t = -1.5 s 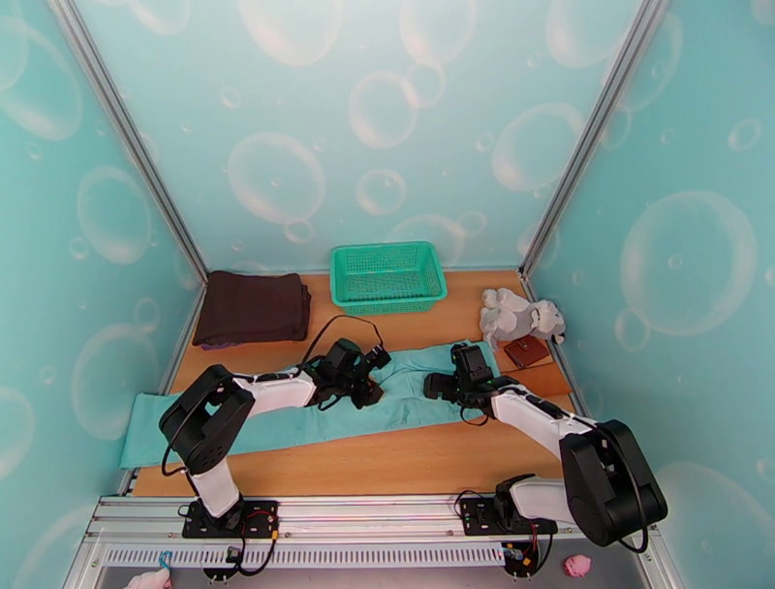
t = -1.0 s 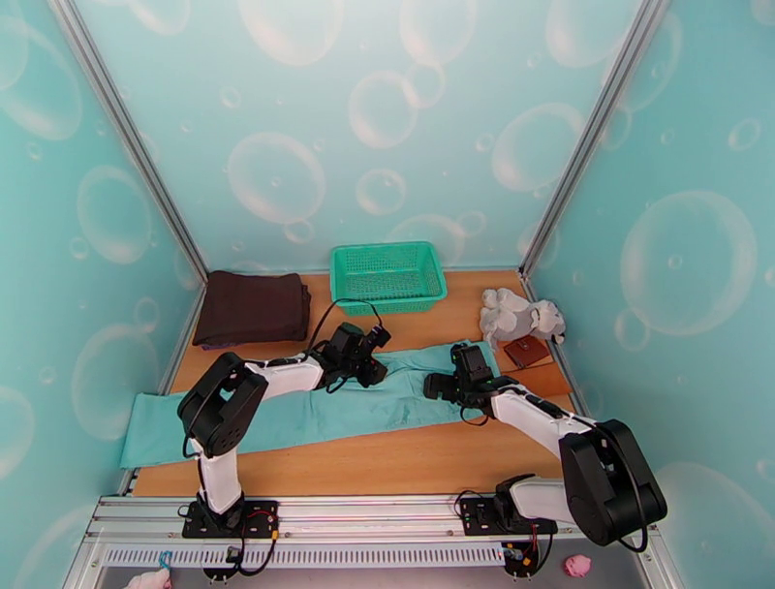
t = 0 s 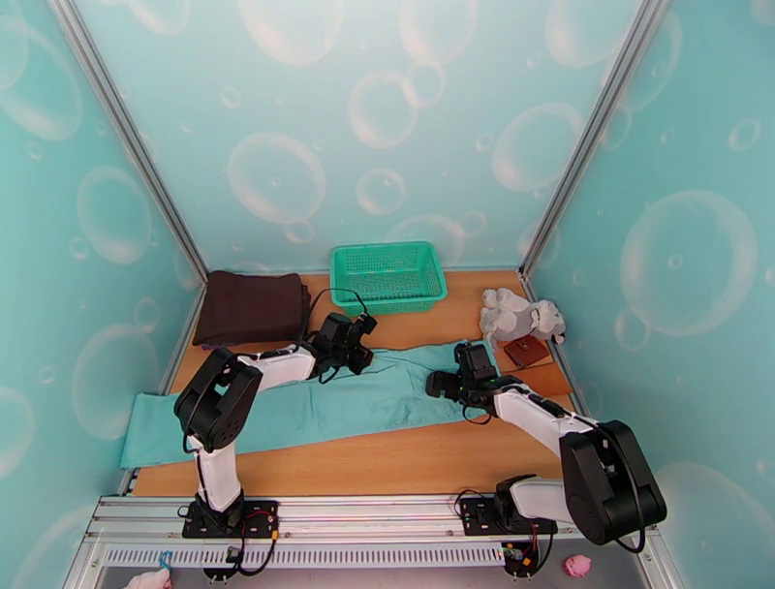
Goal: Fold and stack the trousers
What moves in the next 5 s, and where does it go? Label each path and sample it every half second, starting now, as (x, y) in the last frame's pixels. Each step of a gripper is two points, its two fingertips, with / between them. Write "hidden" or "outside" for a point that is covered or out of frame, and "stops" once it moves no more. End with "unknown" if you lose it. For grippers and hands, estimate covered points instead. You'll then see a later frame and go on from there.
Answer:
left gripper: (368, 361)/(364, 366) (361, 352)/(356, 359) (354, 343)/(348, 352) (353, 350)/(347, 360) (352, 356)/(347, 366) (349, 357)/(346, 363) (346, 344)/(343, 349) (346, 361)/(343, 366) (346, 386)/(344, 393) (338, 405)/(336, 412) (319, 416)/(317, 422)
right gripper: (430, 388)/(430, 382) (431, 384)/(431, 378) (432, 380)/(432, 374) (408, 387)/(408, 380) (395, 399)/(395, 393) (398, 398)/(398, 392) (399, 396)/(399, 390) (404, 388)/(405, 382) (411, 379)/(411, 373) (415, 377)/(416, 371) (421, 393)/(423, 387)

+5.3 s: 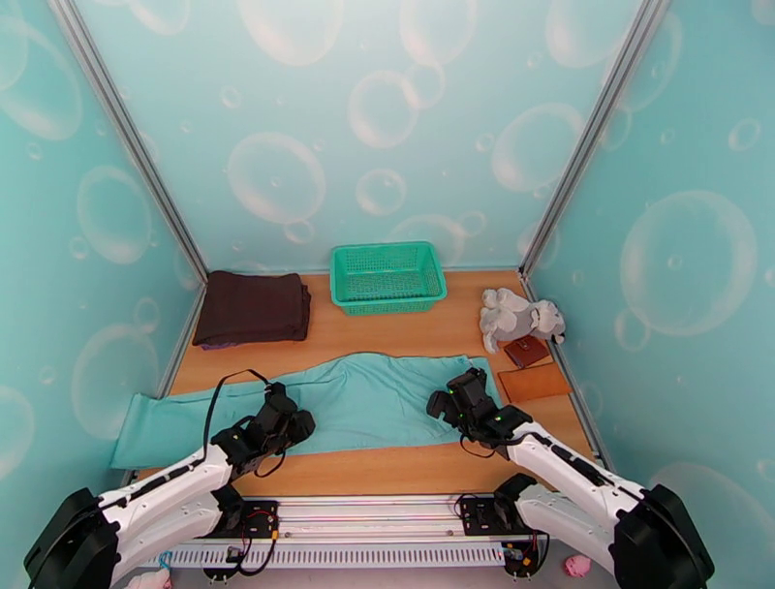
teal trousers: (315, 413) (317, 413) (333, 425) stops
left gripper: (310, 424)/(306, 430) (339, 398)/(337, 405) (340, 401)/(338, 407) (331, 413)/(328, 419) (318, 428)/(316, 434) (316, 440)/(314, 446) (316, 442)/(314, 448) (317, 442)/(315, 448) (318, 442)/(316, 448) (315, 431)/(313, 437) (311, 416)/(309, 422)
right gripper: (430, 410)/(432, 404) (378, 384)/(379, 378) (404, 400)/(405, 394) (387, 397)/(391, 398) (358, 389)/(367, 398) (352, 390)/(364, 398) (358, 387)/(364, 392) (364, 375)/(368, 379) (362, 364)/(369, 372) (365, 394)/(370, 396) (371, 434)/(371, 427)

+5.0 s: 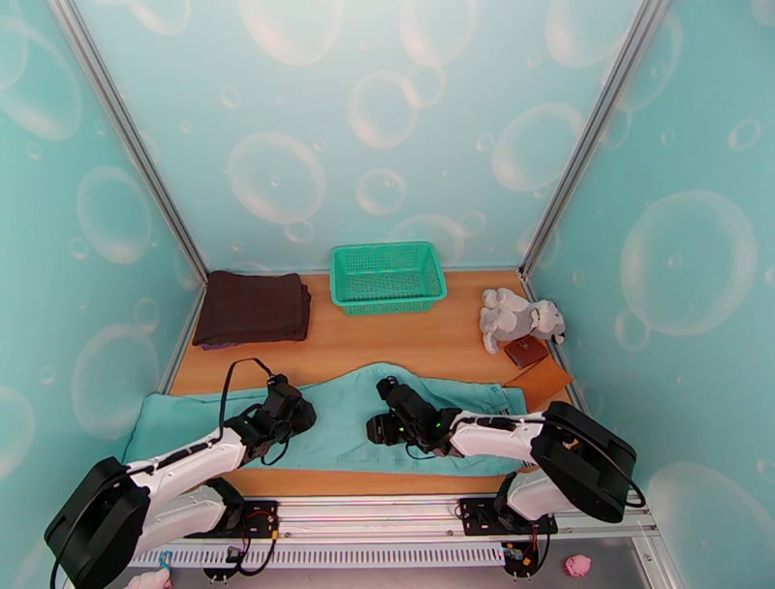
teal trousers: (339, 427) (349, 426) stops
left gripper: (311, 416)/(309, 422) (340, 413)/(337, 420) (368, 411)/(366, 418) (333, 413)/(331, 420) (318, 427)/(316, 433) (311, 444)/(309, 450) stops
right gripper: (371, 434)/(371, 427) (379, 412)/(379, 405) (388, 391)/(388, 383) (366, 380)/(363, 370) (346, 387)/(340, 377) (329, 398)/(321, 388) (315, 413)/(304, 405) (318, 408)/(307, 401) (319, 407)/(308, 401) (321, 406)/(313, 403) (321, 398)/(315, 395)

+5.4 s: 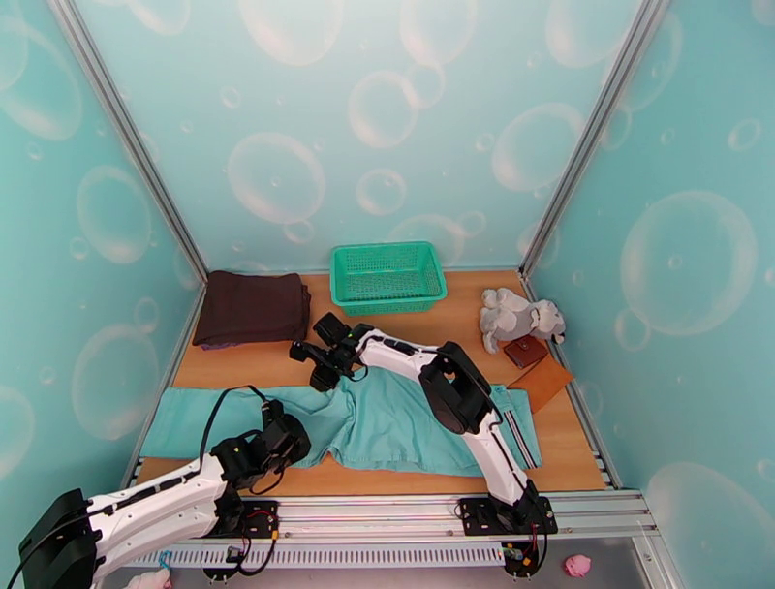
right gripper: (321, 390)/(315, 387) (325, 395)/(315, 389) (321, 397)/(310, 389) (321, 400)/(314, 395) (323, 393)/(317, 389) (336, 377)/(329, 369) (352, 366)/(343, 354) (342, 369)/(332, 357) (322, 387)/(312, 377) (316, 401)/(305, 393) (317, 403)/(306, 396)

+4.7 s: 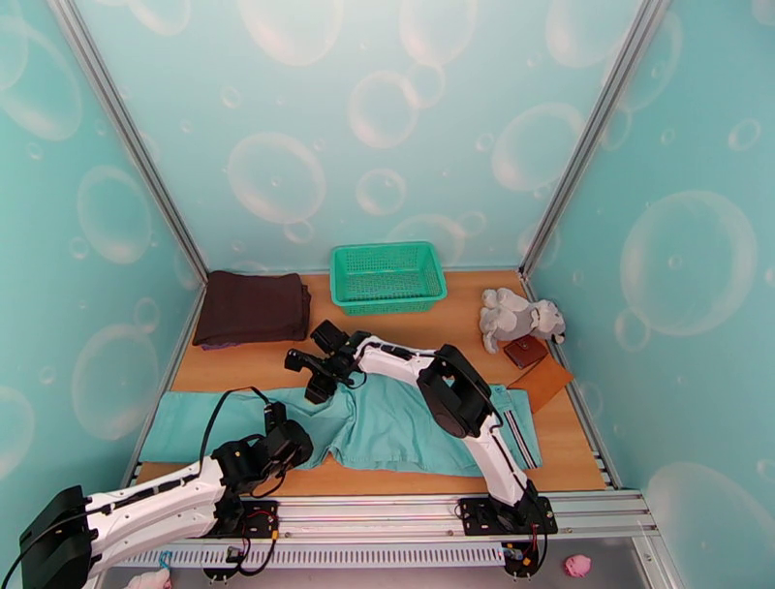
teal trousers: (355, 425) (355, 425) (355, 425) (355, 425) (354, 425) (354, 425) (354, 425) (354, 424) (359, 418) (361, 416) (386, 412)
left gripper: (308, 448)/(305, 454) (308, 448)/(305, 454) (308, 448)/(305, 454) (308, 448)/(305, 454) (308, 448)/(305, 454) (308, 448)/(305, 454) (309, 439)/(307, 445) (314, 421)/(311, 427) (308, 414)/(305, 421) (300, 413)/(298, 419) (297, 396)/(299, 405)
right gripper: (317, 404)/(306, 396) (317, 402)/(306, 395) (318, 403)/(308, 397) (318, 403)/(310, 399) (318, 396)/(311, 391) (318, 376)/(309, 368) (337, 376)/(329, 365) (369, 406)/(367, 397) (366, 391)/(364, 383) (348, 402)/(347, 394) (372, 404)/(372, 397)

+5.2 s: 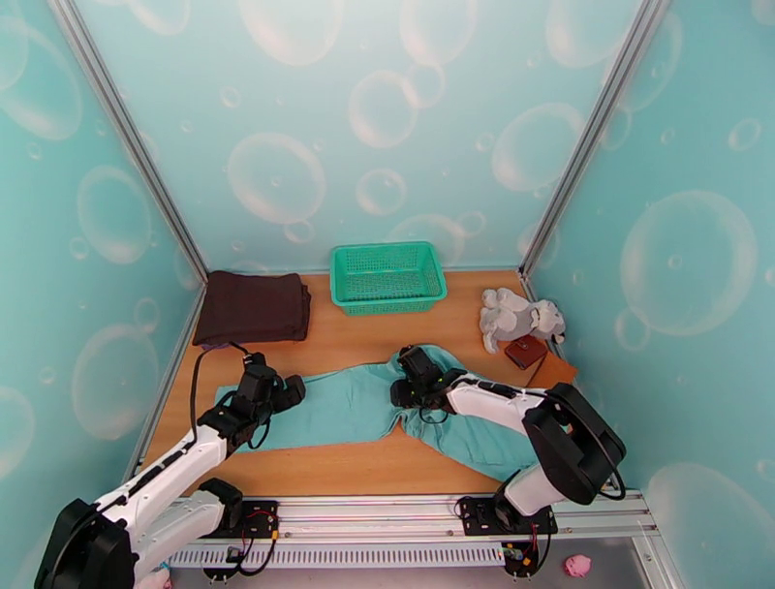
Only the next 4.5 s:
teal trousers: (402, 410) (399, 410) (395, 410) (396, 407) (398, 405) (397, 405) (398, 405) (379, 408) (360, 412) (341, 416)
left gripper: (298, 384)/(302, 395) (267, 386)/(273, 397) (236, 389)/(245, 398) (238, 381)/(246, 391) (248, 373)/(256, 383) (247, 378)/(214, 398) (245, 379)/(225, 393) (223, 369)/(209, 379) (201, 358)/(193, 366) (179, 348)/(177, 353)
right gripper: (395, 398)/(395, 390) (391, 395)/(389, 382) (388, 392)/(384, 374) (390, 391)/(385, 371) (395, 389)/(390, 368) (395, 389)/(390, 368) (395, 390)/(390, 371) (387, 403)/(382, 384) (379, 415)/(374, 397) (371, 428)/(366, 410)

